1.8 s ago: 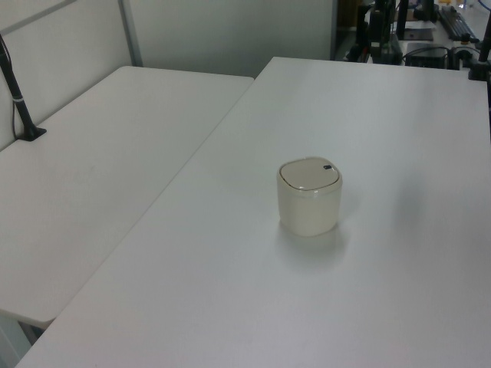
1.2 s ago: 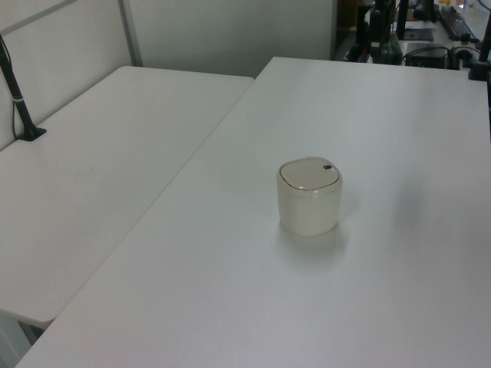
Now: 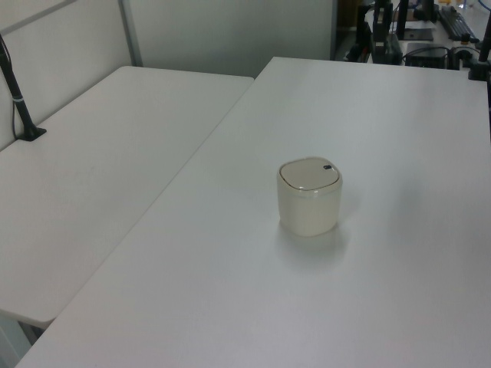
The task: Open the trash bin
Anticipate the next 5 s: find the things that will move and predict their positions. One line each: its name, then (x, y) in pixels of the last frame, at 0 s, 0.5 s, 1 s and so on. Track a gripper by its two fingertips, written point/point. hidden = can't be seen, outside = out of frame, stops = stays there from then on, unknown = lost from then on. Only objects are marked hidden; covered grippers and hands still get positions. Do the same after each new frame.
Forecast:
gripper: (381, 53)/(380, 55) (381, 54)/(380, 56) (377, 60)/(377, 62) (363, 88)/(363, 90) (339, 130)/(340, 132) (325, 158)/(327, 160) (316, 173)/(317, 176) (315, 167)/(316, 170) (340, 93)/(341, 95) (376, 47)/(375, 51) (380, 39)/(374, 55)

